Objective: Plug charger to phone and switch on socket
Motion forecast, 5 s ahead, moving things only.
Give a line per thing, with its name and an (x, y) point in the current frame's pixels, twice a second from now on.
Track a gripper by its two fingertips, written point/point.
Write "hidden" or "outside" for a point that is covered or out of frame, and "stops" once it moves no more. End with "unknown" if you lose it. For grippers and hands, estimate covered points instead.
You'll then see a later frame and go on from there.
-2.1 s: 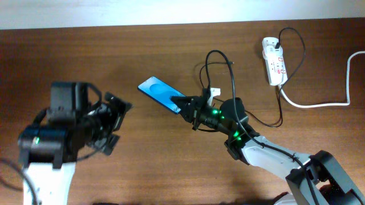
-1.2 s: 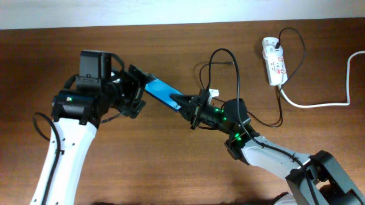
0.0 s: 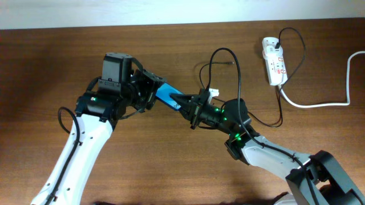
blue-screen smartphone: (163, 92) (164, 91) (165, 89) (165, 88) (166, 87) (162, 89) (161, 88) (162, 84) (165, 79) stops
robot's left gripper: (159, 93)/(164, 80) (160, 90)/(162, 84) (162, 89)/(164, 85) (163, 86)/(164, 83) (170, 91)/(171, 88) (167, 92)/(168, 89) (162, 92)/(163, 86) (163, 87)/(164, 82) (166, 80)/(167, 77) stops
robot's right gripper: (171, 97)/(171, 97) (171, 96)/(171, 96) (173, 94)/(173, 94) (174, 92)/(174, 92) (173, 91)/(173, 92) (171, 92)/(171, 93) (171, 93)/(171, 93) (172, 90)/(172, 90) (175, 85)/(175, 86) (176, 84)/(176, 84) (178, 80)/(175, 85)

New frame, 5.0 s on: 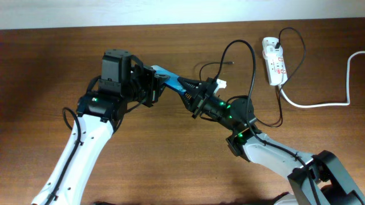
blue-screen smartphone: (167, 79) (159, 87) (153, 96) (155, 108) (156, 118) stops
robot's left gripper: (167, 79)/(167, 77) (159, 76)/(159, 75) (151, 102)/(152, 101) (152, 115)/(152, 115) (155, 117)/(156, 117) (155, 117)/(155, 116) stops
robot's right gripper: (178, 80)/(175, 85) (176, 83)/(172, 107) (174, 111)/(185, 128) (194, 137)/(215, 146) (215, 131)/(239, 140) (210, 133)/(234, 144) (217, 112)/(241, 126) (226, 98)/(247, 115) (225, 65)/(240, 81) (224, 55)/(231, 70) (221, 58)/(225, 70)

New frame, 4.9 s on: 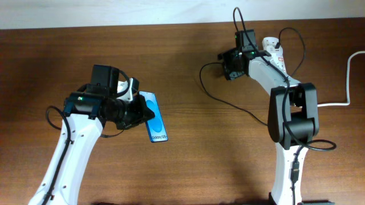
blue-screen smartphone: (153, 117) (153, 117) (153, 117) (148, 106) (147, 99) (146, 92) (150, 90) (156, 90) (161, 90) (163, 86) (161, 85)
black charger cable: (265, 87) (265, 87) (265, 88) (265, 92) (266, 97) (266, 103) (262, 106) (256, 109) (251, 112) (241, 115) (242, 114)
robot's left gripper: (152, 116)/(153, 116) (152, 116)/(153, 116) (152, 116)/(153, 116) (147, 104)/(148, 103) (143, 84)/(143, 84) (145, 88)/(146, 88) (146, 90)/(147, 89) (159, 91)/(159, 90) (162, 89)/(163, 89) (163, 84)/(163, 84) (163, 84)/(163, 84)
robot's right gripper: (219, 58)/(224, 71) (220, 55)/(223, 64) (220, 62)/(220, 62) (221, 77)/(221, 77) (218, 97)/(218, 97) (210, 123)/(210, 123) (212, 152)/(212, 151) (202, 161)/(202, 160) (191, 150)/(191, 150) (166, 157)/(166, 157) (166, 149)/(167, 149)

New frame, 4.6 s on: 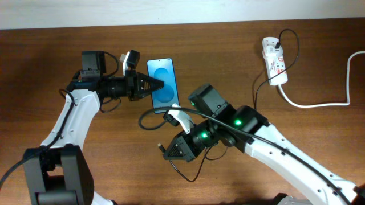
blue-screen smartphone: (163, 85) (160, 85) (158, 84) (156, 83) (156, 83) (161, 85) (161, 85) (166, 87) (168, 88) stops
black charger cable: (239, 115) (243, 114) (247, 113) (246, 113) (236, 111) (236, 108) stops
robot's left gripper: (163, 84)/(163, 84) (161, 83)/(161, 83) (156, 82)/(156, 81) (156, 82)/(156, 81) (156, 82)/(156, 81) (161, 83)/(161, 83) (161, 83)/(161, 83) (167, 86)/(167, 85) stops
robot's right gripper: (165, 157)/(165, 157) (172, 149)/(172, 149) (200, 141)/(201, 141) (187, 143)/(187, 142) (167, 143)/(167, 143) (170, 133)/(170, 133) (172, 129)/(172, 129) (173, 130)/(173, 130) stops

